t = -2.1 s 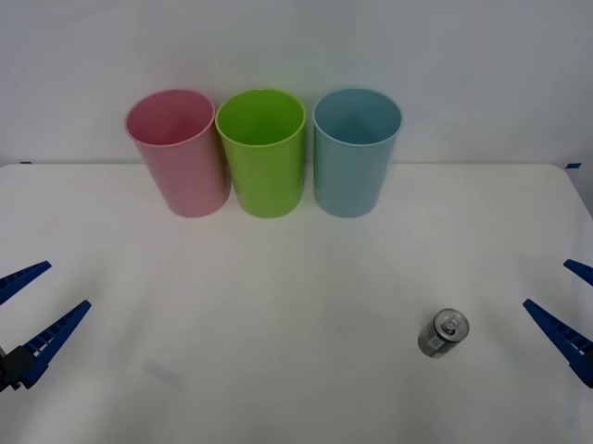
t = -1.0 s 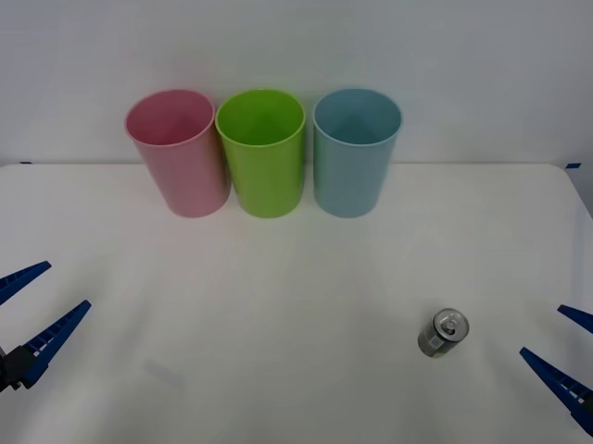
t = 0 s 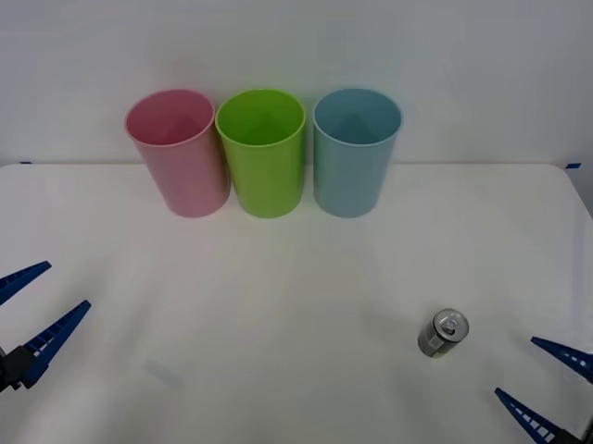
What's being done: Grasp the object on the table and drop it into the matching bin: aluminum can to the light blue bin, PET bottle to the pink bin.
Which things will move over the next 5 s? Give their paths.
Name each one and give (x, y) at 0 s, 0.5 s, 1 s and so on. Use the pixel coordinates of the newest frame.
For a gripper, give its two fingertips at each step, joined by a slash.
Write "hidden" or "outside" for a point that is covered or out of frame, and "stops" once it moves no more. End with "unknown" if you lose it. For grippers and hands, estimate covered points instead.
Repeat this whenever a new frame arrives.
black aluminum can: (443, 333) (443, 333) (443, 333) (443, 333) (442, 333) (437, 331) (435, 323) (447, 306) (459, 274) (457, 223) (441, 162)
robot's right gripper: (502, 388)/(535, 342) (464, 378)/(496, 336) (429, 361)/(463, 321) (404, 347)/(439, 310) (399, 342)/(433, 308) (414, 326)/(420, 320) (417, 318)/(420, 315) (428, 298)/(430, 296) (436, 263)/(438, 260) (434, 212)/(436, 210) (419, 147)/(422, 145)

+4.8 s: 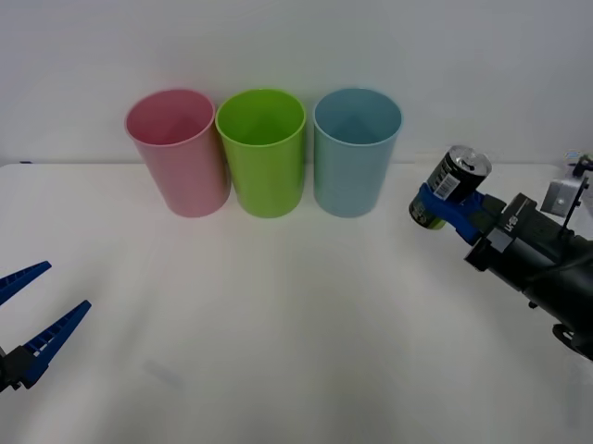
black aluminum can: (450, 188) (427, 124) (399, 91) (379, 68) (373, 63) hidden hidden hidden hidden hidden hidden
robot's right gripper: (424, 176)/(427, 174) (404, 111)/(407, 110) (373, 72)/(376, 72) (363, 57)/(366, 57) (360, 55)/(364, 55) (345, 57)/(382, 55) (352, 62)/(402, 59) (378, 97)/(428, 86) (412, 166)/(461, 144) (458, 234)/(505, 201) (497, 297)/(545, 256)

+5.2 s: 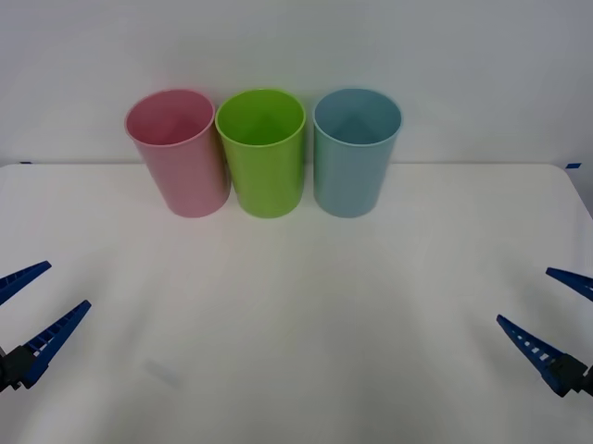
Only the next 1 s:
robot's right gripper: (507, 319)/(551, 276) (528, 347)/(565, 301) (542, 370)/(577, 324)

